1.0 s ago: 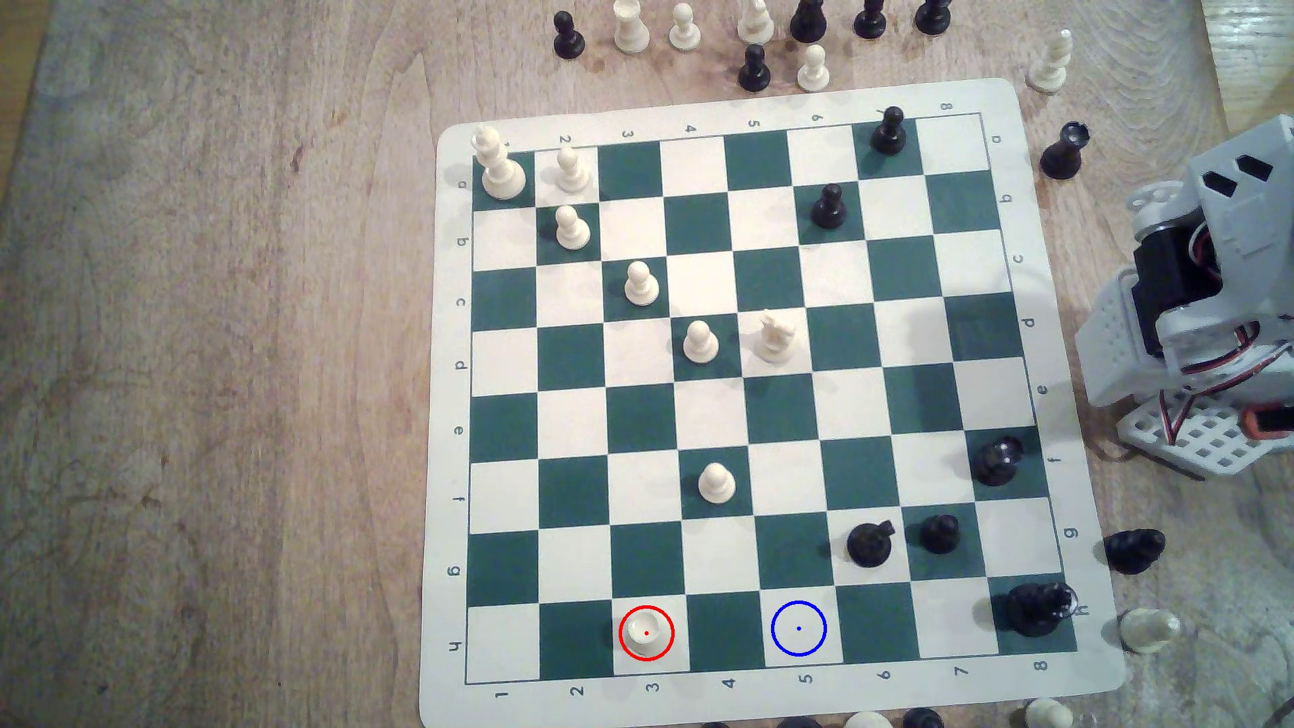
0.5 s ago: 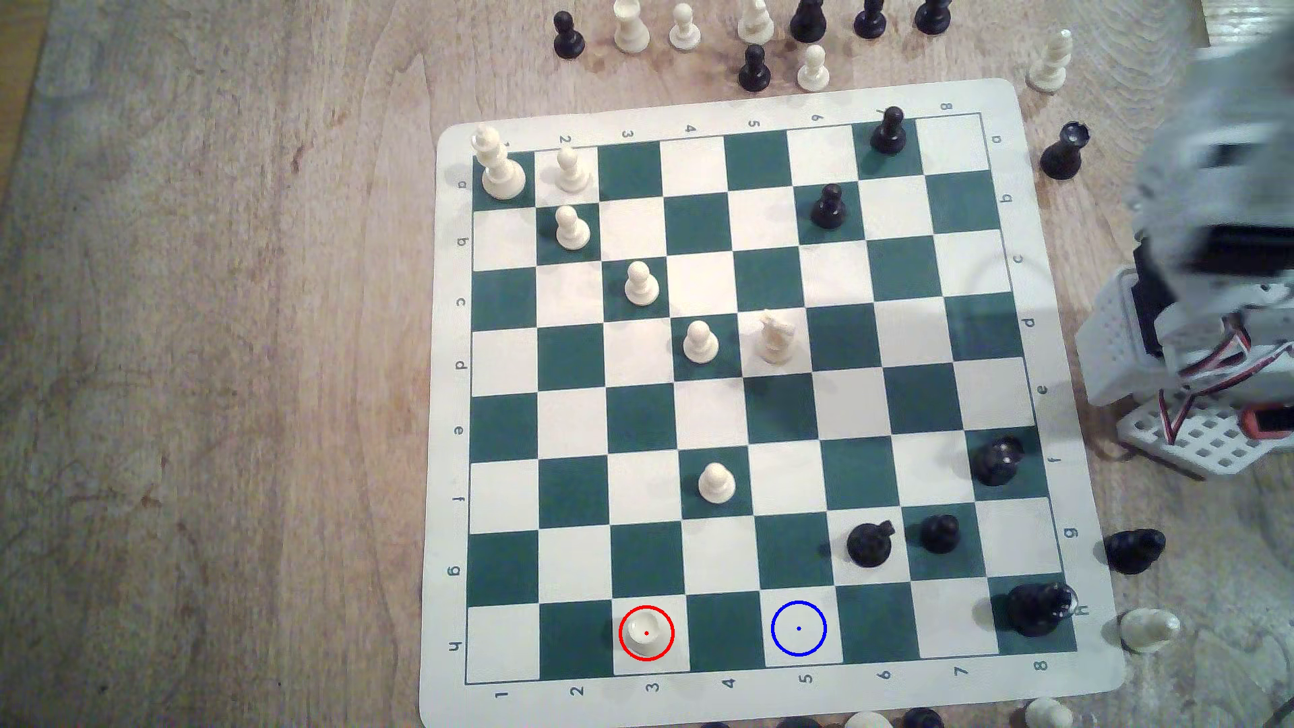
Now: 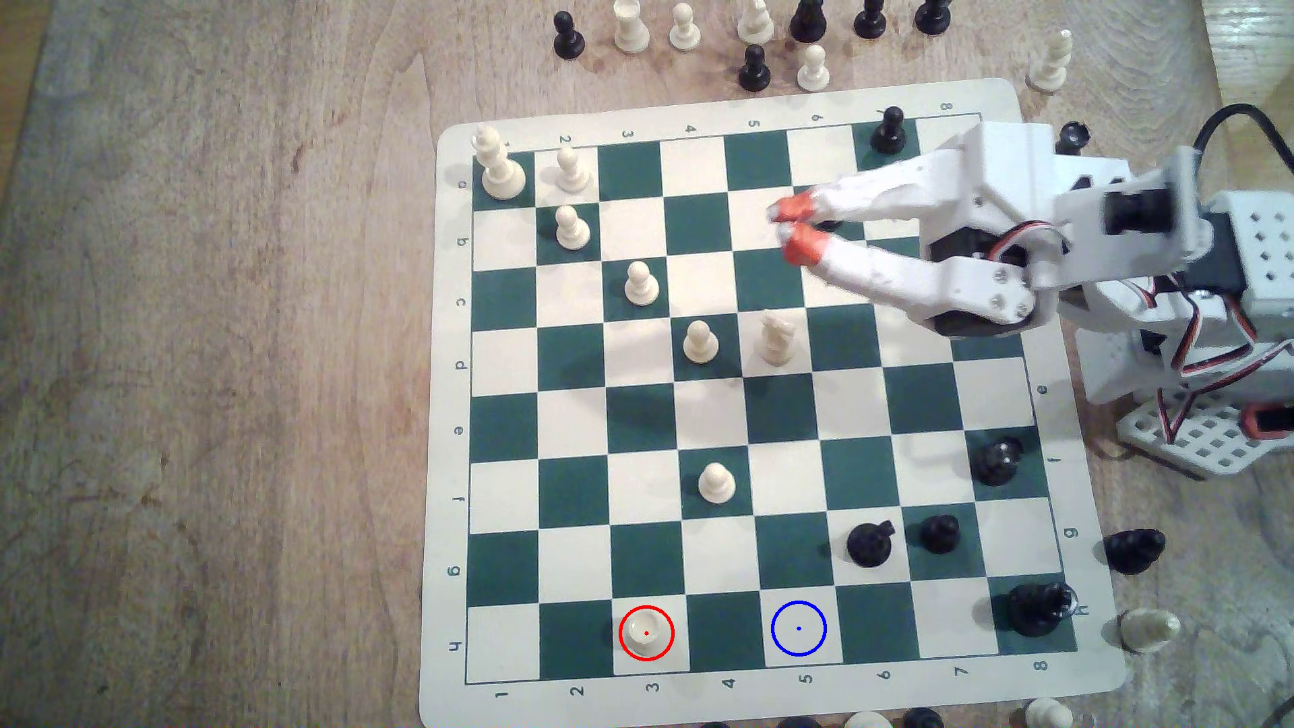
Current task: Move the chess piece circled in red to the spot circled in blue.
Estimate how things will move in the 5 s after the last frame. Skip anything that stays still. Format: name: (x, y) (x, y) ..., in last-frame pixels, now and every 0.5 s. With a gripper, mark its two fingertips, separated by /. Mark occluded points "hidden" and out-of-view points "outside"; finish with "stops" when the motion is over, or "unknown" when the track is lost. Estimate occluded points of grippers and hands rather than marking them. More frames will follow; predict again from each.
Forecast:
gripper: (793, 238)/(792, 238) (702, 388)/(704, 388) (680, 549)/(704, 539) (655, 588)/(685, 574) (654, 631)/(679, 617) (653, 634)/(675, 622) (649, 636)/(671, 625) (656, 646)/(670, 638) (638, 631)/(653, 624) (776, 594)/(789, 586) (820, 625)/(832, 615)

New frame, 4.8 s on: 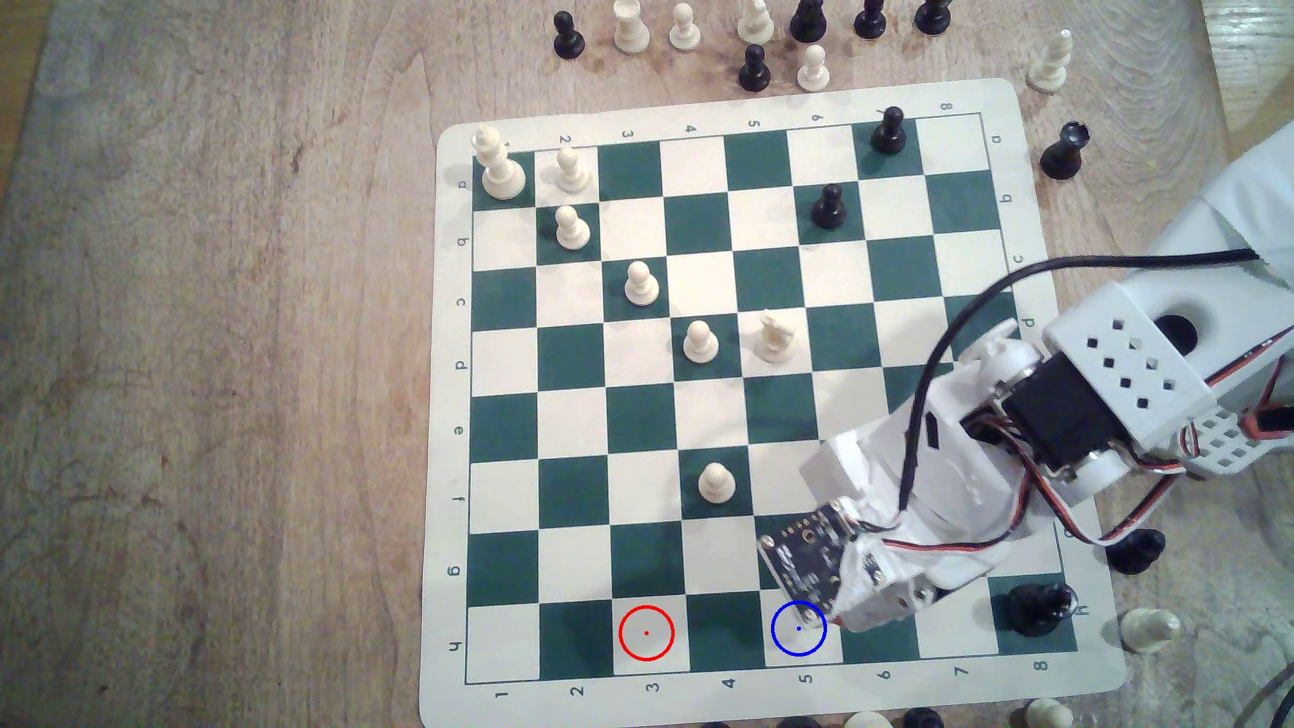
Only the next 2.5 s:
gripper: (818, 608)/(830, 598) (810, 632)/(822, 622) (796, 624)/(808, 614) (799, 627)/(811, 618) (800, 629)/(812, 619) (805, 624)/(827, 607)

